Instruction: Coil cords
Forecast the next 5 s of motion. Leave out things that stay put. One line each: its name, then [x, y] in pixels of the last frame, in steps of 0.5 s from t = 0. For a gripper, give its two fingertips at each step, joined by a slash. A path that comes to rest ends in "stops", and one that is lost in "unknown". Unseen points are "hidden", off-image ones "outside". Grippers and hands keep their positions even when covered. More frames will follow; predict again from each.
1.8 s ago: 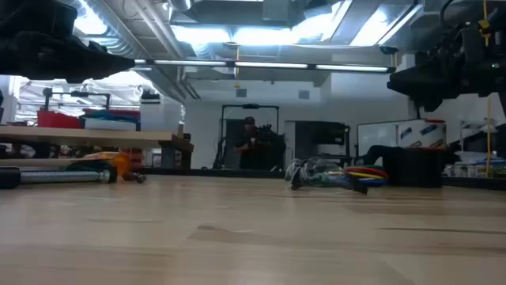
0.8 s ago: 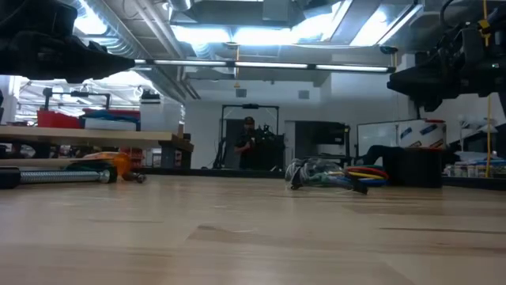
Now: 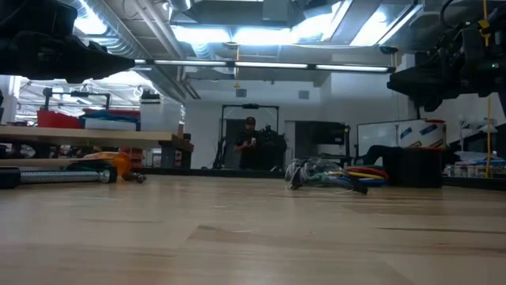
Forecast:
robot's left gripper: [134, 66]/[130, 66] [134, 66]/[130, 66] [135, 63]/[131, 63] [134, 39]/[130, 31] [139, 77]/[139, 70] [109, 83]/[109, 83] [84, 121]/[85, 120] [85, 136]/[90, 132] [99, 153]/[104, 151] [104, 158]/[108, 158] [102, 125]/[105, 127]

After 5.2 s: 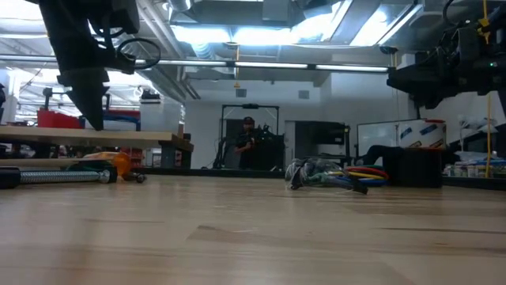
green cord on black spool: [90, 168] [90, 168] [90, 168] [90, 168] [90, 168] [90, 168] [90, 168] [90, 168] [90, 168] [97, 168] [102, 168]
robot's left gripper: [100, 126]/[101, 129] [88, 141]/[85, 143] [83, 159]/[79, 166] [87, 159]/[83, 165] [91, 155]/[90, 161] [101, 154]/[100, 159] [100, 149]/[100, 157] [107, 152]/[110, 160] [90, 153]/[92, 163] [92, 162]/[92, 170] [111, 156]/[111, 157]

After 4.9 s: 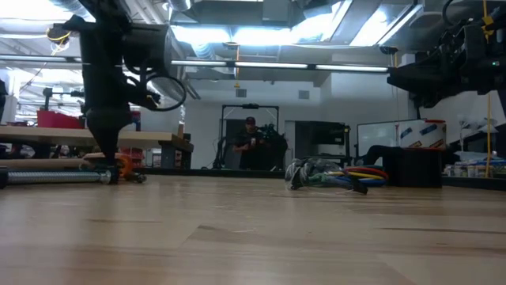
green cord on black spool: [103, 168] [101, 168] [101, 168] [101, 168] [116, 159] [132, 149] [176, 123] [239, 94] [298, 68] [330, 60] [343, 52]
robot's left gripper: [111, 157]/[111, 157] [110, 155]/[111, 157] [102, 156]/[106, 164] [104, 165]/[107, 171] [105, 172]/[106, 175] [131, 150]/[132, 151] [186, 114]/[188, 113] [252, 70]/[254, 68] [293, 65]/[295, 63] [327, 54]/[330, 52] [338, 46]/[341, 42]
robot's right gripper: [389, 79]/[387, 85] [389, 79]/[387, 86] [389, 79]/[387, 86] [389, 80]/[387, 86] [389, 80]/[387, 86] [389, 79]/[387, 85] [388, 78]/[386, 85] [388, 62]/[387, 67] [383, 71]/[382, 77] [376, 73]/[375, 83] [366, 83]/[366, 91]

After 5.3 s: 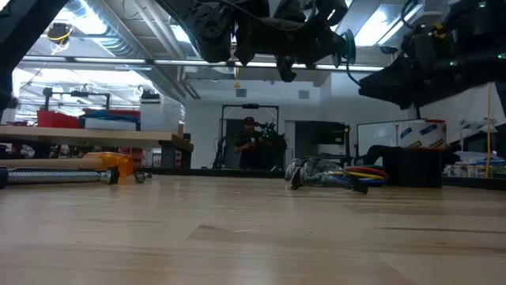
green cord on black spool: [346, 51] [343, 56] [340, 60] [345, 67] [357, 76] [353, 63] [340, 56] [329, 62] [307, 69] [293, 67] [316, 67]
robot's left gripper: [340, 46]/[343, 42] [341, 50]/[344, 47] [335, 60]/[339, 58] [333, 100]/[336, 101] [350, 85]/[353, 85] [359, 35]/[362, 34] [338, 47]/[341, 47] [337, 58]/[340, 59] [298, 65]/[301, 67] [278, 63]/[280, 66] [313, 63]/[315, 63]
robot's right gripper: [357, 87]/[357, 95] [347, 88]/[347, 93] [349, 84]/[349, 84] [348, 82]/[348, 82] [352, 94]/[352, 94] [358, 114]/[358, 114] [360, 110]/[360, 110] [355, 101]/[355, 101] [358, 96]/[356, 100] [355, 97]/[354, 104] [349, 80]/[348, 82]

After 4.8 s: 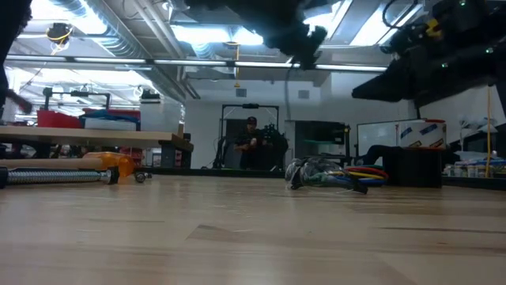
green cord on black spool: [307, 60] [329, 78] [335, 71] [345, 58] [353, 49] [355, 44] [355, 43] [350, 41] [337, 47] [334, 48] [337, 43]
robot's left gripper: [305, 54]/[308, 55] [329, 62]/[331, 60] [335, 53]/[337, 51] [345, 36]/[347, 33] [346, 32]/[348, 30] [348, 27]/[350, 25] [348, 26]/[350, 23] [347, 27]/[350, 23] [319, 24]/[328, 24] [301, 51]/[310, 53] [298, 60]/[304, 61]
robot's right gripper: [352, 93]/[351, 96] [353, 67]/[348, 68] [364, 60]/[354, 63] [370, 51]/[358, 55] [374, 44]/[361, 48] [375, 31]/[361, 38] [360, 40]/[350, 45] [356, 39]/[355, 39] [341, 54]/[341, 54] [338, 58]/[338, 58] [342, 52]/[341, 52]

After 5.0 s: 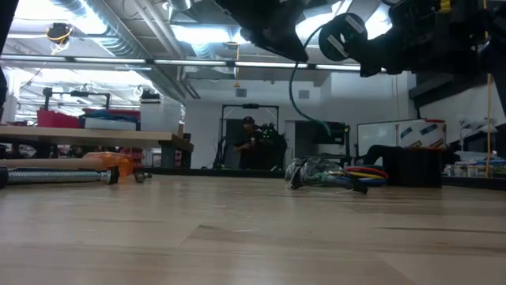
green cord on black spool: [337, 43] [336, 33] [335, 24] [335, 27] [344, 82] [355, 68] [331, 77] [347, 105] [356, 60] [336, 44] [329, 106]
robot's left gripper: [298, 60]/[304, 61] [316, 43]/[316, 43] [319, 43]/[319, 43] [290, 85]/[290, 85] [294, 59]/[294, 59] [309, 30]/[309, 30] [260, 93]/[260, 93] [292, 38]/[292, 38] [283, 54]/[283, 54] [234, 117]/[234, 117] [228, 120]/[228, 120]
robot's right gripper: [342, 52]/[341, 52] [349, 55]/[349, 55] [361, 20]/[361, 20] [344, 27]/[344, 27] [361, 106]/[361, 106] [377, 78]/[377, 78] [336, 70]/[336, 70] [370, 138]/[370, 138] [378, 59]/[378, 59] [336, 48]/[336, 48] [352, 123]/[352, 123]

